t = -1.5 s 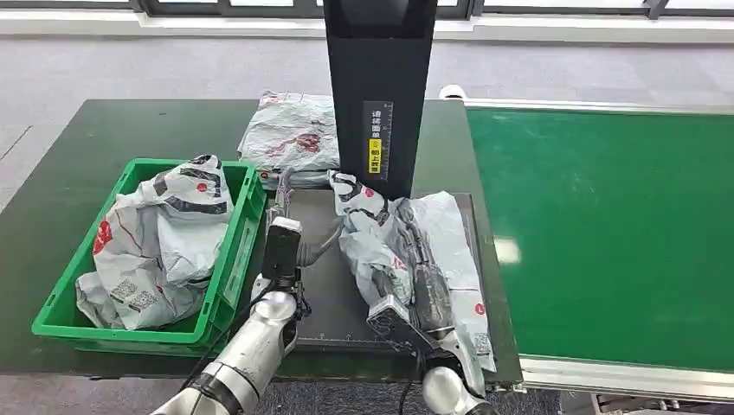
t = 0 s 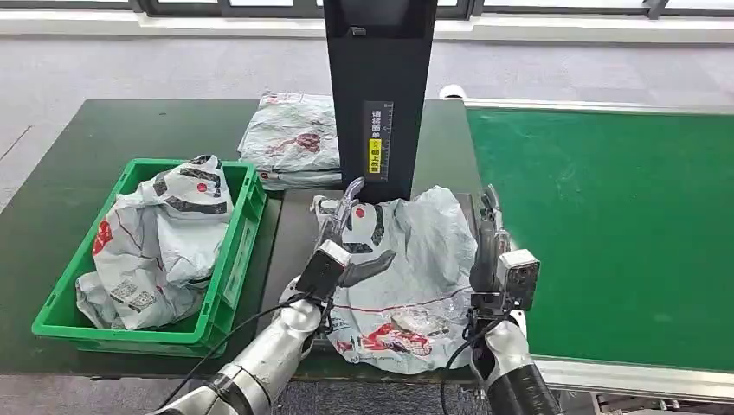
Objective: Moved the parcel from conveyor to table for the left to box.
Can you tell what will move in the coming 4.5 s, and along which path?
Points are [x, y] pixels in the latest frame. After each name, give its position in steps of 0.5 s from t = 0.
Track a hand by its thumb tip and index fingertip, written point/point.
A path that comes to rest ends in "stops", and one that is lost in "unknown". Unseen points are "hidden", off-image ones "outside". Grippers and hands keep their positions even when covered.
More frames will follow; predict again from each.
grey plastic SF mailer parcel: [399, 279] [406, 275] [375, 243] [281, 189] [165, 159] [170, 190] [172, 192] [156, 198] stops
left robot hand: [393, 252]/[361, 180] [437, 316]/[445, 285] [395, 262]/[394, 230] [297, 196]/[287, 166] [208, 168]/[194, 145] [247, 205]/[231, 176] [229, 209]/[198, 161] [191, 199]/[129, 152] [236, 193]/[162, 149] [295, 197]/[235, 134]
right robot hand: [481, 224]/[490, 187] [528, 212]/[554, 174] [550, 234]/[575, 192] [565, 246]/[589, 204] [570, 246]/[591, 207] [566, 248]/[584, 210] [556, 254]/[570, 216] [557, 255]/[571, 217] [526, 244]/[548, 203] [478, 234]/[510, 190]

